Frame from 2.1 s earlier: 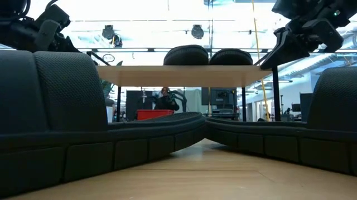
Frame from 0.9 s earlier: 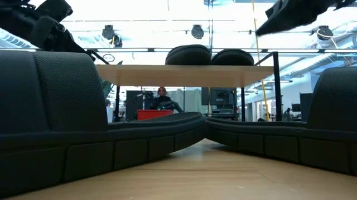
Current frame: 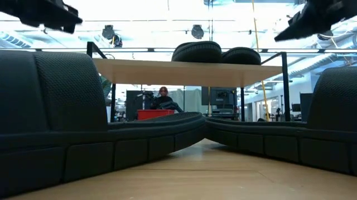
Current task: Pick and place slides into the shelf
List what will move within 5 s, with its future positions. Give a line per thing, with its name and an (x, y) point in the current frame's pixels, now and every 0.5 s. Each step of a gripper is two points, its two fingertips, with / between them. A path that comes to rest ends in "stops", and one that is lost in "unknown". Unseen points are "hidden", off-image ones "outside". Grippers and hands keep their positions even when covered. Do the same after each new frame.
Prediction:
robot's left gripper: (80, 20)/(80, 20) (98, 53)/(98, 53) (98, 56)/(98, 56) (102, 62)/(102, 62) (100, 63)/(100, 63) (86, 35)/(86, 35) (82, 8)/(82, 8) (68, 17)/(68, 17) (62, 19)/(62, 19) stops
robot's right gripper: (276, 39)/(276, 39) (278, 54)/(278, 54) (278, 63)/(278, 63) (279, 64)/(279, 64) (281, 66)/(281, 66) (289, 52)/(289, 52) (296, 34)/(296, 34) (312, 13)/(312, 13) outside outside outside

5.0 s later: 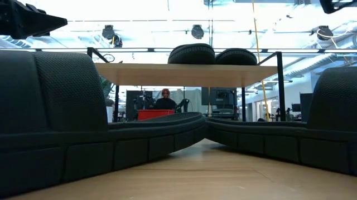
black slide sandal: (312, 131) (312, 131) (312, 131) (312, 131) (311, 130) (307, 130) (298, 118) (298, 92) (294, 67) (282, 58) (274, 66)
black slide sandal: (70, 131) (70, 131) (70, 131) (70, 131) (70, 131) (70, 131) (68, 131) (63, 131) (58, 132) stops
robot's left gripper: (64, 20)/(64, 20) (64, 22)/(64, 22) (65, 22)/(64, 22) (67, 27)/(66, 27) (68, 31)/(68, 31) (68, 38)/(68, 38) (68, 39)/(68, 39) (68, 48)/(67, 48) (68, 51)/(67, 51) (68, 51)/(68, 51) (64, 38)/(64, 38)
robot's right gripper: outside outside outside outside outside outside (340, 111)/(322, 93) (318, 59)/(317, 58) (304, 23)/(304, 23) (267, 31)/(267, 31) (262, 46)/(262, 46)

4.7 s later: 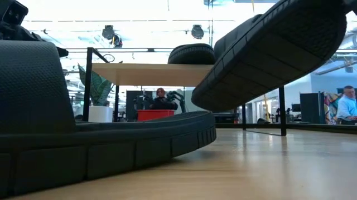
black slide sandal: (274, 56) (271, 70) (262, 77) (255, 90) (248, 103) (248, 115) (250, 120) (250, 121) stops
robot's left gripper: (68, 51)/(67, 51) (60, 28)/(60, 28) (60, 29)/(60, 29) (60, 29)/(60, 28) (60, 28)/(60, 28) (60, 28)/(60, 28) (60, 28)/(60, 28) (58, 28)/(58, 28) (58, 29)/(58, 29) (58, 29)/(58, 29) (52, 28)/(52, 28)
robot's right gripper: (261, 36)/(261, 36) (265, 55)/(265, 55) (260, 58)/(260, 58) (254, 73)/(254, 72) (242, 86)/(242, 86) (243, 98)/(243, 97) (250, 120)/(250, 118) (251, 115)/(250, 104) (288, 95)/(281, 90) outside outside

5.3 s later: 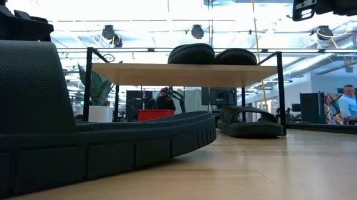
robot's left gripper: (51, 28)/(51, 28) (51, 28)/(51, 28) (47, 25)/(47, 25) (13, 2)/(13, 2) outside outside outside outside (52, 54)/outside (61, 102)/(16, 142) outside
robot's right gripper: outside outside (301, 3)/(301, 3) (301, 4)/(301, 4) outside outside outside (299, 2)/(299, 2) (298, 3)/(298, 3) (297, 7)/(297, 7) (296, 7)/(296, 7)

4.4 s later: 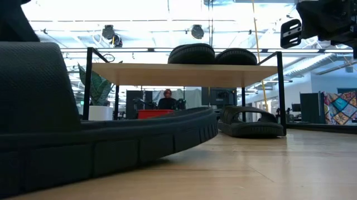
black slide sandal: (64, 131) hidden hidden hidden hidden hidden hidden hidden (123, 7) (109, 23) (127, 64)
robot's left gripper: (69, 95)/(11, 147) outside outside outside outside outside outside outside outside (108, 11)/(108, 11) (137, 67)/(137, 67)

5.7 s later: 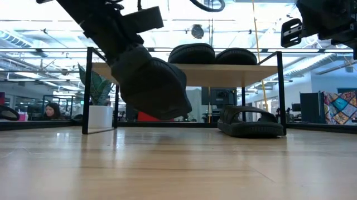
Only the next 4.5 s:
black slide sandal: (155, 88) (163, 93) (169, 101) (170, 120) (171, 124) (171, 124) (172, 124) (186, 123) stops
robot's left gripper: (155, 81)/(155, 81) (160, 91)/(160, 91) (166, 91)/(167, 92) (164, 91)/(168, 98) (167, 93)/(168, 103) (158, 100)/(155, 103) (161, 125)/(161, 125) (182, 117)/(182, 118) (143, 46)/(143, 46) (105, 28)/(105, 28)
robot's right gripper: (297, 4)/(297, 4) (297, 2)/(297, 2) (294, 5)/(294, 5) (294, 5)/(294, 5) (294, 6)/(294, 6) (294, 6)/(294, 6) (294, 6)/(294, 6) (294, 6)/(294, 6) (294, 12)/(294, 12) (293, 13)/(293, 13)

